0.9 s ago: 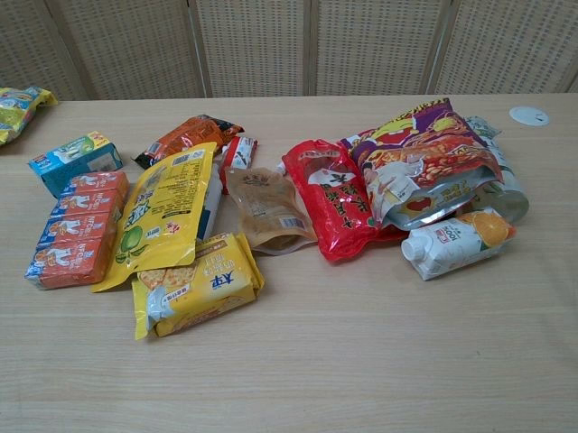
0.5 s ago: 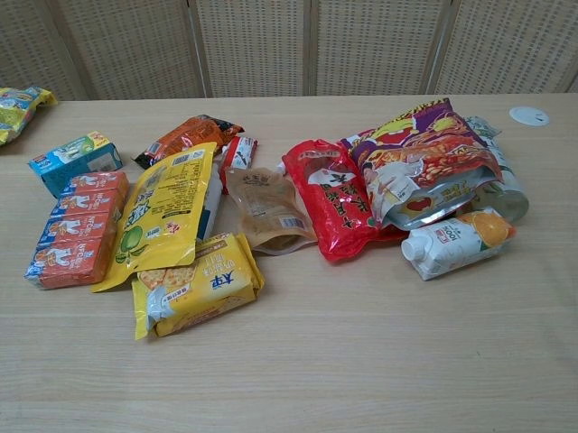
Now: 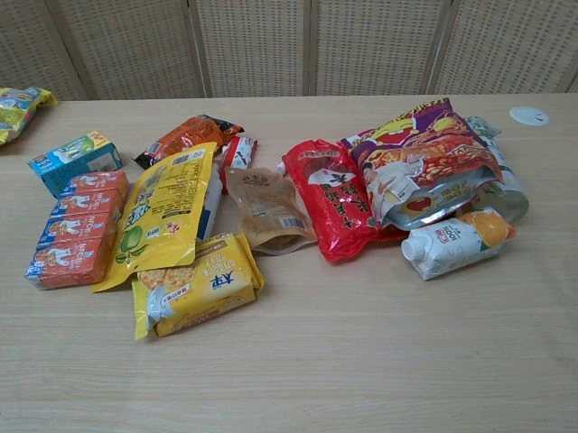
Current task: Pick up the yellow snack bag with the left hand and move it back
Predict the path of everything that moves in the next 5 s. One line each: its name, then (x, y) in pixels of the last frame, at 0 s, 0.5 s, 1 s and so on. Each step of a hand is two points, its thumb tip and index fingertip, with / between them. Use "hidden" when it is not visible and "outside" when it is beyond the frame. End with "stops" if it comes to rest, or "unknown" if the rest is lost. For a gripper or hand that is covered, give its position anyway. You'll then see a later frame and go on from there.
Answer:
yellow snack bag: (163, 213) (163, 213) (163, 213) (163, 213) (163, 213) (163, 212) (166, 203) (167, 186) (162, 165) (141, 130) (123, 36)
left robot hand: outside outside outside (23, 263)/(60, 156) (78, 279)/(117, 179) (117, 285)/(161, 194) (134, 271)/(166, 180) (147, 242)/(168, 168) (144, 197)/(167, 167) (126, 143)/(140, 112) (100, 34)/(116, 6)

